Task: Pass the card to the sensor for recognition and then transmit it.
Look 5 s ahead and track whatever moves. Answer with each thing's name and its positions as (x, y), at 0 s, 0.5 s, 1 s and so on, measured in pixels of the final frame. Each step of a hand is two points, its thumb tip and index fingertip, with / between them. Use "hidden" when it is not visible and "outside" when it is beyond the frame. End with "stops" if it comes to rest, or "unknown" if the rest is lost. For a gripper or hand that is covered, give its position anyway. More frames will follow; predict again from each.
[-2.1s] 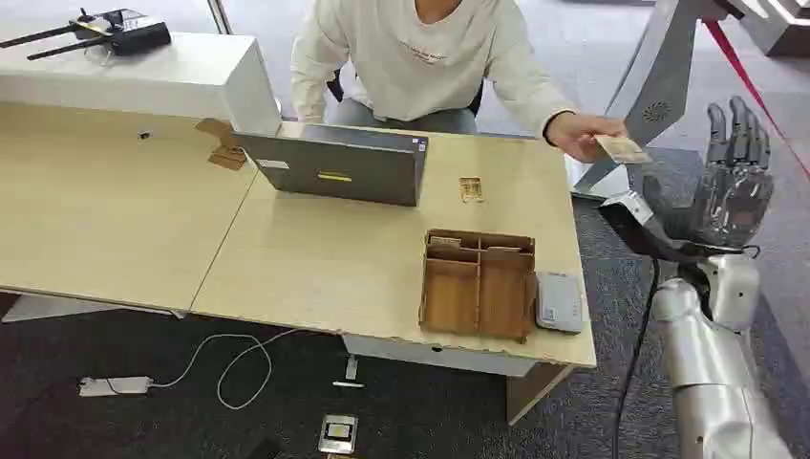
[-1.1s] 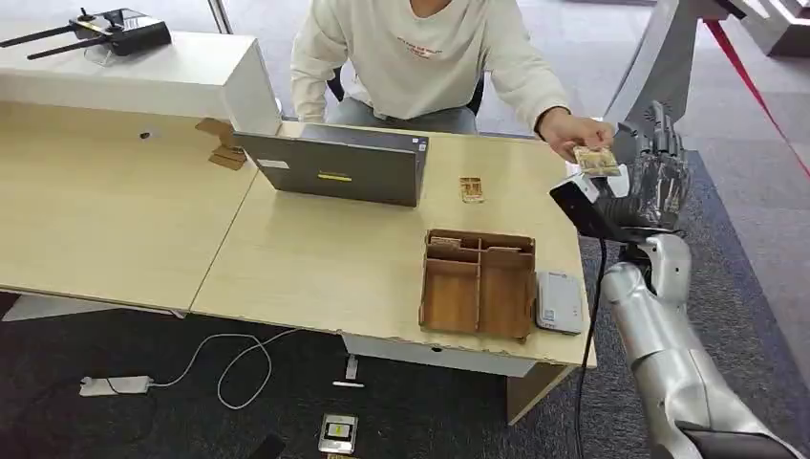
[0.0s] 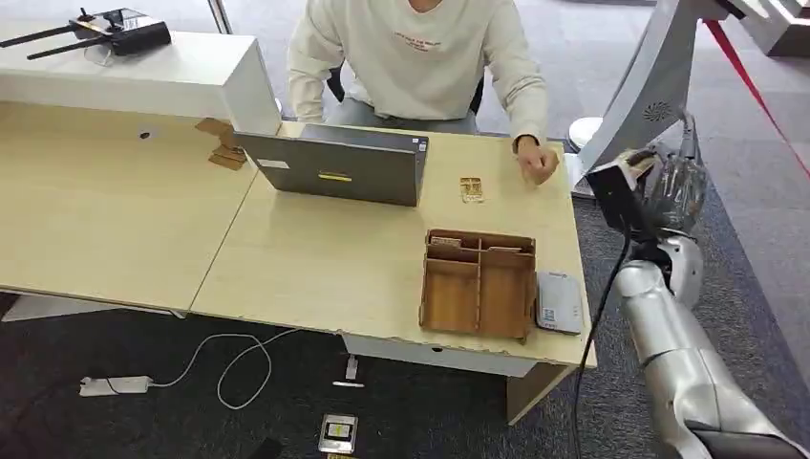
tan printed card: (629, 165) (638, 220) (630, 261) (622, 280) (610, 286) (598, 292) (590, 295) (587, 294) (584, 292) (596, 242) (609, 191)
five-fingered robot hand: (639, 174)/(637, 155) (654, 225)/(664, 204) (645, 262)/(657, 238) (637, 280)/(645, 256) (624, 285)/(630, 262) (611, 290)/(614, 267) (602, 293)/(604, 270) (598, 291)/(600, 268) (595, 289)/(597, 267) (607, 240)/(611, 219) (611, 187)/(615, 169)
human hand on the right: (537, 165)/(551, 169) (520, 183)/(534, 184) (519, 187)/(533, 186) (519, 188)/(533, 186) (519, 188)/(533, 186) (519, 188)/(533, 186) (519, 188)/(533, 186) (519, 188)/(533, 186) (519, 188)/(533, 186) (530, 185)/(547, 190) (539, 180)/(558, 188)

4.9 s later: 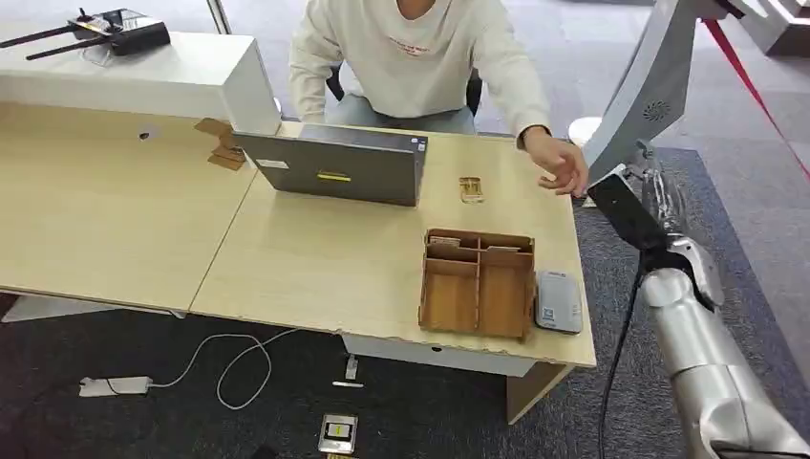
tan printed card: (609, 191) hidden hidden hidden (468, 186) stops
five-fingered robot hand: (620, 190)/(625, 171) (575, 173)/(574, 158) (588, 173)/(593, 163) (689, 199)/(716, 195) (766, 275)/(808, 278) outside outside (659, 274)/(740, 233) (590, 229)/(637, 168) (564, 228)/(600, 161) (563, 235)/(591, 166)
human hand on the right: (542, 183)/(561, 193) (531, 168)/(550, 167) (524, 163)/(543, 159) (522, 173)/(544, 176) (523, 181)/(550, 191) stops

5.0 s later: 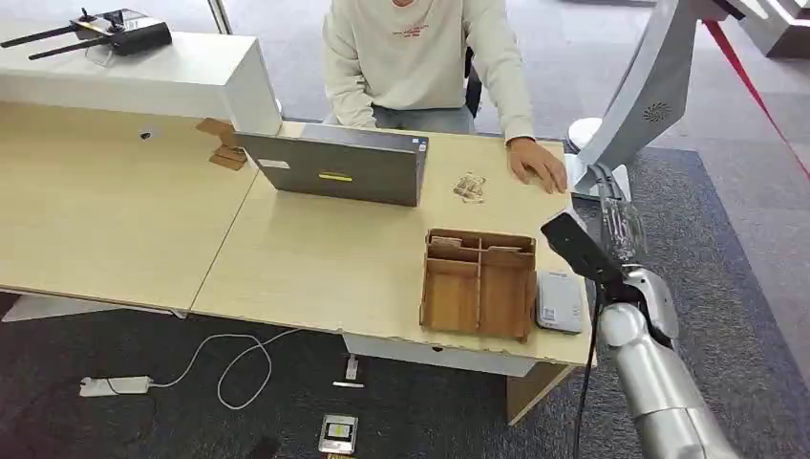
five-fingered robot hand: (563, 235)/(591, 166) (561, 238)/(586, 175) (538, 252)/(558, 186) (525, 259)/(539, 191) (516, 266)/(525, 197) (514, 268)/(521, 201) (512, 270)/(517, 204) (506, 270)/(508, 204) (501, 270)/(501, 205) (500, 272)/(500, 209) (503, 274)/(503, 215)

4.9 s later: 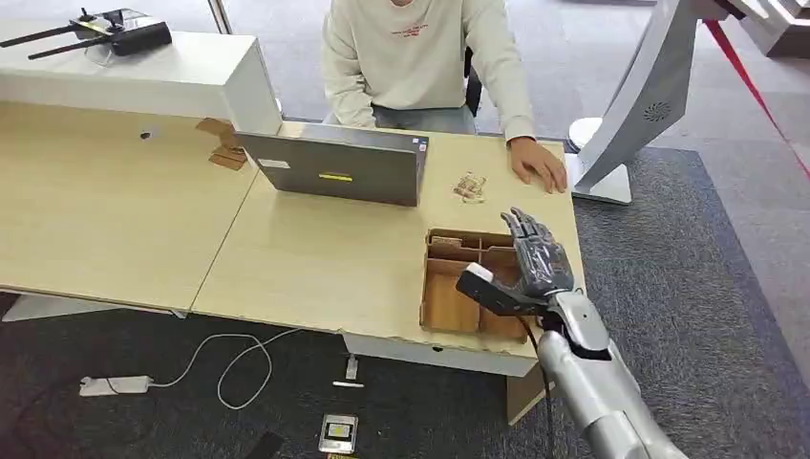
light wooden card: (504, 251) (504, 251) (504, 254) (510, 252) (526, 201) (518, 175) (501, 165) (479, 145) (461, 117) (427, 67) hidden
five-fingered robot hand: (502, 274)/(502, 214) (504, 274)/(505, 217) (506, 262)/(505, 245) (513, 259)/(509, 246) (542, 201)/(533, 192) (534, 171)/(524, 164) (511, 168)/(502, 159) (497, 178)/(507, 132) (626, 145)/(676, 57) (745, 235)/(790, 201) outside
human hand on the right: (528, 181)/(551, 191) (528, 181)/(551, 191) (528, 181)/(551, 191) (528, 181)/(551, 191) (512, 144)/(528, 173) (503, 149)/(515, 165) (497, 161)/(509, 159) (476, 140)/(487, 144) (463, 112)/(471, 122) (430, 79)/(422, 97) outside
human hand on the left: outside outside outside outside outside outside outside outside (406, 126)/(402, 133) (413, 66)/(420, 73) (456, 131)/(467, 146)

